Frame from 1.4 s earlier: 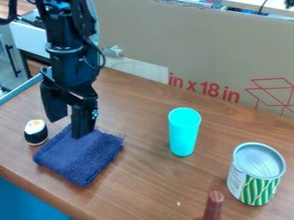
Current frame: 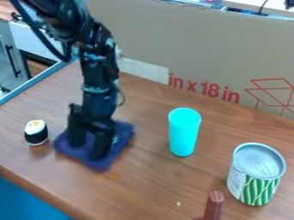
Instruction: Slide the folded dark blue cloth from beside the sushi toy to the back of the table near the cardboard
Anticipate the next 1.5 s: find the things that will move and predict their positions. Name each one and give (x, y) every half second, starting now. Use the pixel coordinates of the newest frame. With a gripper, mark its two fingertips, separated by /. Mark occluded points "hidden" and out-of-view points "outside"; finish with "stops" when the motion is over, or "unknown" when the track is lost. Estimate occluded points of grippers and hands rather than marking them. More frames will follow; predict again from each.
folded dark blue cloth: (95, 141) (124, 108) (133, 98) (122, 105)
black robot gripper: (77, 145)/(98, 158) (109, 111)/(129, 121) (118, 101)/(137, 110) (103, 106)/(123, 114)

